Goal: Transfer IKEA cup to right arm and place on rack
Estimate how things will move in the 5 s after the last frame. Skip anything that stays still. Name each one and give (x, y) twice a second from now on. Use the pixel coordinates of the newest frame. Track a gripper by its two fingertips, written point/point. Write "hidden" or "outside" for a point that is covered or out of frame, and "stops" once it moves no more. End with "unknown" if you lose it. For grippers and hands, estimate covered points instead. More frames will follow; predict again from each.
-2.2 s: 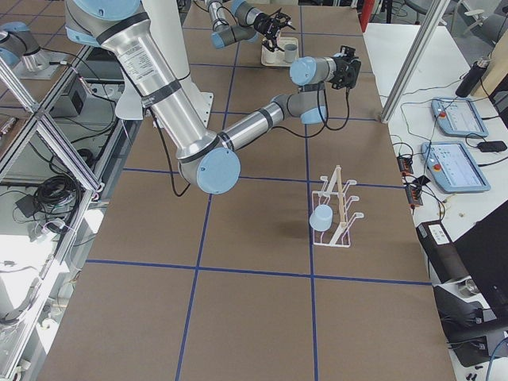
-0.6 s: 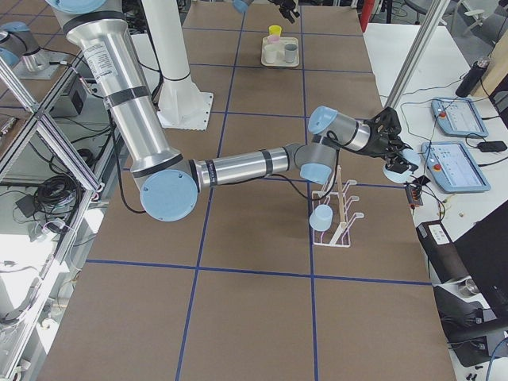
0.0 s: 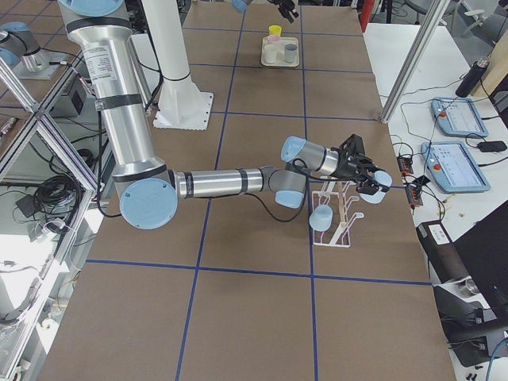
light blue cup: (376, 187) (373, 195) (370, 204) (367, 212) (364, 216) (361, 220) (358, 224) stops
robot's left gripper: (293, 22)/(297, 17) (293, 22)/(297, 17) (293, 22)/(297, 17) (293, 22)/(297, 17) (293, 22)/(297, 17) (293, 22)/(297, 16) (292, 22)/(297, 18) (289, 24)/(292, 25) (282, 29)/(282, 34) (289, 30)/(287, 38) (293, 36)/(292, 44)
robot's right gripper: (385, 174)/(388, 189) (380, 184)/(383, 199) (378, 193)/(381, 208) (375, 201)/(378, 215) (371, 206)/(374, 221) (369, 205)/(372, 223) (366, 200)/(370, 221) (368, 182)/(374, 204) (364, 157)/(367, 182) (364, 132)/(364, 158) (365, 121)/(365, 148)

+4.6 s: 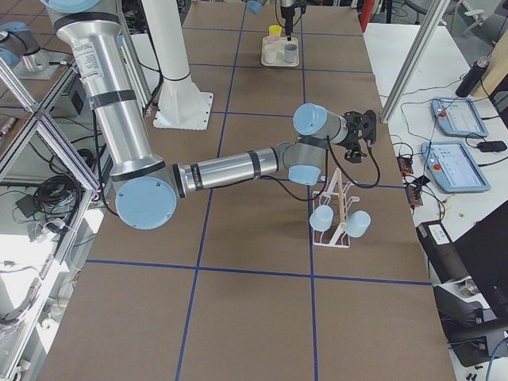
grey cup: (291, 53) (291, 53) (291, 53) (291, 53) (291, 54) (297, 45) (307, 30) (316, 23) (325, 27) (322, 30) (314, 31)
robot's left gripper: (290, 32)/(288, 40) (294, 37)/(292, 45) (294, 39)/(292, 46) (294, 43)/(293, 48) (293, 46)/(292, 49) (293, 44)/(293, 44) (304, 21)/(304, 21) (318, 11)/(318, 11) (321, 24)/(321, 24) (319, 27)/(319, 26) (310, 25)/(310, 24)
robot's right gripper: (364, 129)/(364, 155) (365, 121)/(364, 147) (363, 121)/(362, 147) (362, 122)/(361, 147) (361, 121)/(361, 146) (360, 119)/(360, 145) (359, 118)/(359, 143) (352, 105)/(351, 130) (339, 85)/(336, 109) (326, 60)/(323, 83) (315, 42)/(311, 65)

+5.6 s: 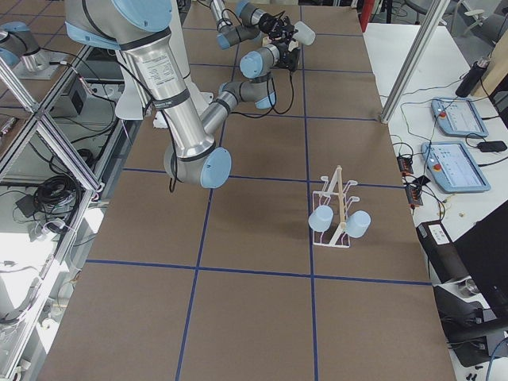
grey cup: (303, 33) (298, 39) (295, 43) (294, 45) (293, 47) (293, 47) (292, 48) (292, 48) (292, 48) (293, 48) (299, 47)
robot's left gripper: (296, 39)/(296, 39) (289, 46)/(289, 46) (286, 48)/(286, 48) (284, 50)/(285, 49) (283, 51)/(284, 50) (283, 52)/(283, 51) (282, 52)/(283, 51) (282, 52)/(282, 51) (281, 52)/(282, 51) (280, 53)/(282, 50) (274, 57)/(283, 38)

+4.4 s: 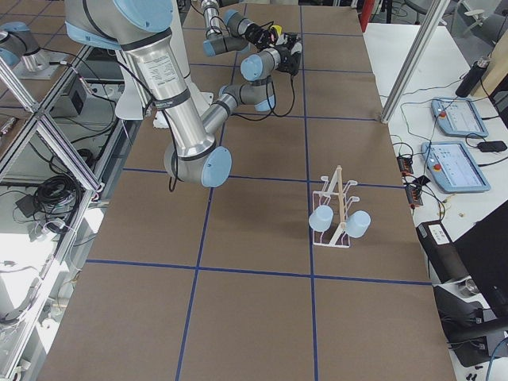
grey cup: (292, 48) (298, 47) (303, 47) hidden hidden hidden (322, 160) (324, 173) (326, 186) (326, 188) (326, 190)
robot's left gripper: (281, 52)/(282, 51) (275, 56)/(283, 40) (273, 56)/(283, 35) (275, 59)/(282, 39) (278, 62)/(284, 47) (277, 51)/(283, 42) stops
robot's right gripper: (299, 39)/(296, 54) (302, 38)/(299, 54) (314, 37)/(311, 54) (326, 60)/(324, 77) (332, 89)/(332, 106) (333, 128)/(336, 143) (334, 153)/(337, 167) (335, 170)/(338, 184) (336, 177)/(339, 191) (337, 180)/(340, 193) (336, 182)/(339, 196)

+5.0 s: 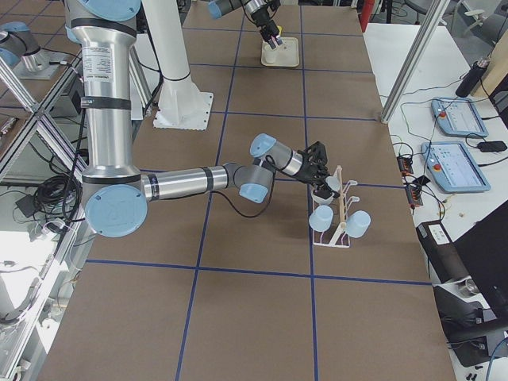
robot's left gripper: (275, 48)/(280, 44) (274, 47)/(280, 44) (278, 42)/(282, 40) (285, 24)/(286, 29) outside/(284, 8) outside/(280, 1) (284, 4)/(278, 11) (280, 13)/(274, 20) (278, 19)/(272, 26) (279, 21)/(272, 28) (280, 24)/(274, 30)
robot's right gripper: (336, 182)/(339, 196) (332, 177)/(337, 195) (332, 163)/(340, 182) (329, 136)/(335, 158) (329, 101)/(332, 124) (324, 71)/(325, 94) (320, 64)/(320, 87) stops

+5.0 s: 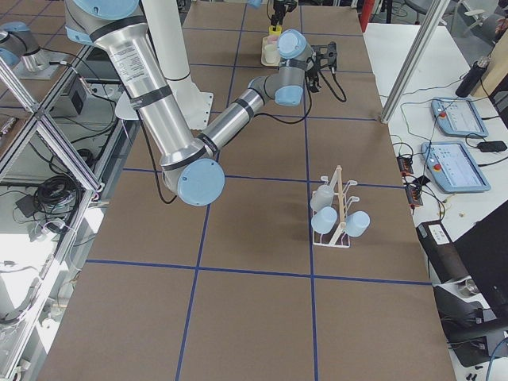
yellow cup: (275, 33) (275, 33) (275, 33) (275, 33) (275, 33) (278, 26) (282, 18) (297, 20) (316, 25) (321, 27) (321, 28)
robot's left gripper: (280, 24)/(274, 30) (280, 25)/(274, 30) (278, 25)/(275, 28) (277, 25)/(274, 28) (277, 26)/(274, 29) (275, 29)/(274, 30) (279, 18)/(279, 18) outside (316, 14)/(316, 15) (318, 37)/(319, 37) (320, 39)/(320, 38)
robot's right gripper: (318, 63)/(319, 86) (318, 63)/(319, 86) (318, 63)/(319, 86) (318, 63)/(319, 86) (318, 63)/(319, 86) (318, 63)/(319, 86) (318, 62)/(319, 85) (318, 62)/(319, 85) (318, 62)/(319, 85) (318, 55)/(317, 79) (313, 41)/(311, 65)

